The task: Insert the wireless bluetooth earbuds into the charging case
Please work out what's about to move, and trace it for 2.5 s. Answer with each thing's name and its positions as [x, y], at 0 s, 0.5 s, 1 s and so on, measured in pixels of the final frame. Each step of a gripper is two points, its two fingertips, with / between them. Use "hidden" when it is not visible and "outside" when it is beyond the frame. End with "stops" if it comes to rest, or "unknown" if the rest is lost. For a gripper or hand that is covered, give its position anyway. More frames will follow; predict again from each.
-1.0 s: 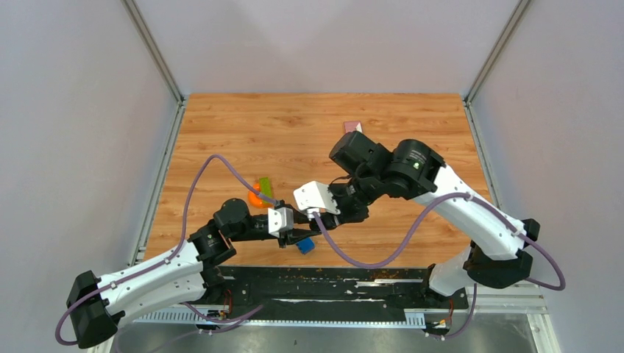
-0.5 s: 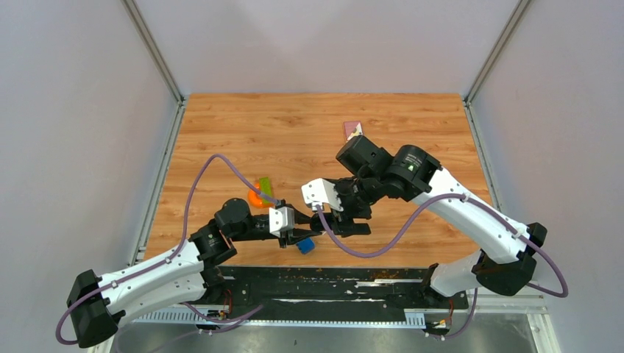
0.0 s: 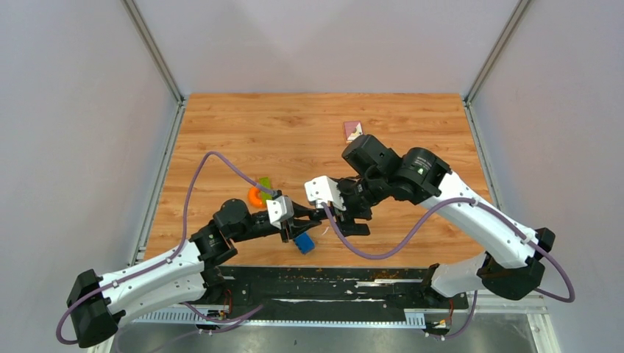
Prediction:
black oval charging case: [319, 215] [330, 205] [343, 209] stops
robot's left gripper: [319, 214]/[321, 220] [327, 209]/[330, 213] [343, 211]/[347, 211] [345, 217]/[351, 216] [316, 201]/[326, 203] [236, 142]/[268, 151]
robot's right gripper: [339, 235]/[332, 207] [361, 184]/[370, 160] [374, 181]/[387, 154] [378, 187]/[392, 161] [382, 181]/[400, 154] [390, 149]/[423, 134]

